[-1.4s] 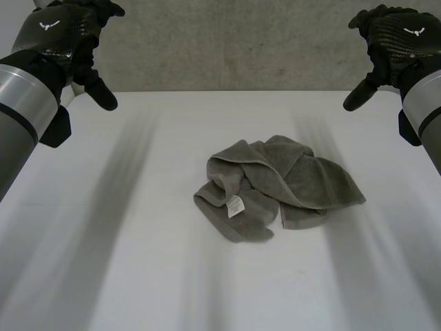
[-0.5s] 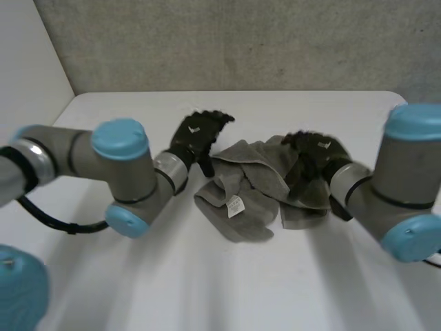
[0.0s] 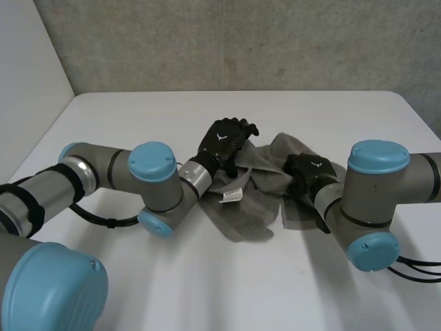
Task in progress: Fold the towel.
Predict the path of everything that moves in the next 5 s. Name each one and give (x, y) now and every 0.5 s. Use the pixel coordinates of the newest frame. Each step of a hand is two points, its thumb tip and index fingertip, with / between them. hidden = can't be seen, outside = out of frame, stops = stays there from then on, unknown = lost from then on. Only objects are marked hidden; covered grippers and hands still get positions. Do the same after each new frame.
grey towel: (274, 186) (266, 162) (257, 138) (220, 26) (225, 160) (226, 171) (227, 172) (227, 172) (225, 164) (222, 136) (218, 87)
left robot hand: (234, 175)/(257, 134) (203, 132)/(218, 99) (172, 89)/(180, 64) outside (135, 157)/(141, 140) (136, 184)/(144, 164) (127, 191)/(135, 172) (121, 202)/(129, 185) (106, 193)/(115, 175) (86, 154)/(96, 133) (73, 100)/(81, 76)
right robot hand: (292, 192)/(287, 172) (298, 147)/(289, 126) (304, 102)/(291, 80) outside (293, 181)/(270, 157) (314, 209)/(294, 182) (329, 207)/(312, 182) (339, 206)/(324, 183) (352, 188)/(337, 165) (363, 149)/(348, 127) (362, 102)/(347, 78)

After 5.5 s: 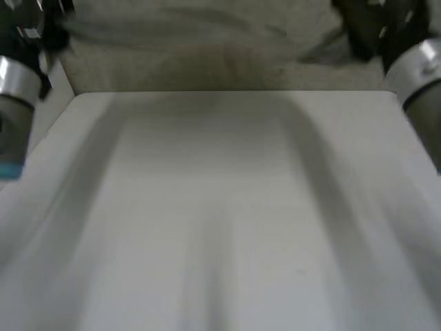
grey towel: (214, 38) (214, 98) (215, 158) (215, 172) (216, 174) (216, 174) (218, 177) (223, 183) (228, 186) (229, 177) (229, 176)
left robot hand: (59, 46)/(66, 19) (76, 120)/(86, 99) (92, 195)/(105, 178) (97, 219)/(112, 201) (96, 217)/(111, 199) (95, 215)/(110, 198) (86, 215)/(103, 196) (83, 206)/(101, 185) (98, 185)/(116, 158) (127, 161)/(141, 121) (119, 176)/(134, 117)
right robot hand: (361, 55)/(346, 29) (344, 130)/(326, 102) (327, 204)/(307, 174) (329, 217)/(307, 186) (339, 220)/(318, 190) (331, 234)/(315, 205) (349, 228)/(326, 197) (367, 211)/(338, 181) (368, 182)/(340, 152) (343, 157)/(327, 117) (344, 197)/(323, 147)

